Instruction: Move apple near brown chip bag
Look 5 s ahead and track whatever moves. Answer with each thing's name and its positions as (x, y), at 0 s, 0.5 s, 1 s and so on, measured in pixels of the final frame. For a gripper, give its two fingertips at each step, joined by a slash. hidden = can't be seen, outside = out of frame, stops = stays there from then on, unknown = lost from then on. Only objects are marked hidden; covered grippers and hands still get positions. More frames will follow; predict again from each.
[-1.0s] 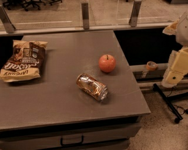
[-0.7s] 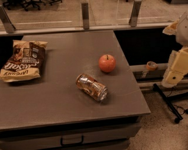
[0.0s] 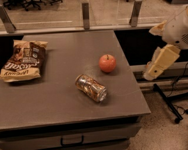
red apple: (107, 63) (107, 63) (107, 63) (107, 63) (107, 63) (107, 63) (107, 63) (101, 62) (83, 56) (68, 59) (54, 62)
robot gripper: (146, 77)/(150, 31) (131, 74)/(136, 32) (122, 74)/(128, 34) (117, 74)/(126, 36) (113, 75)/(125, 39) (107, 76)/(120, 44) (101, 74)/(113, 51) (96, 71)/(104, 54) (79, 65)/(84, 49) (66, 69)/(69, 52) (52, 72)/(53, 55)

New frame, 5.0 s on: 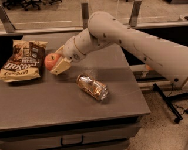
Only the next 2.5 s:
red apple: (54, 62) (50, 65) (49, 66) stops
robot gripper: (52, 72)/(53, 55) (47, 75)/(49, 58) (48, 78)/(50, 57) (54, 78)/(57, 51) (66, 67)/(74, 36) (73, 59)/(85, 26)

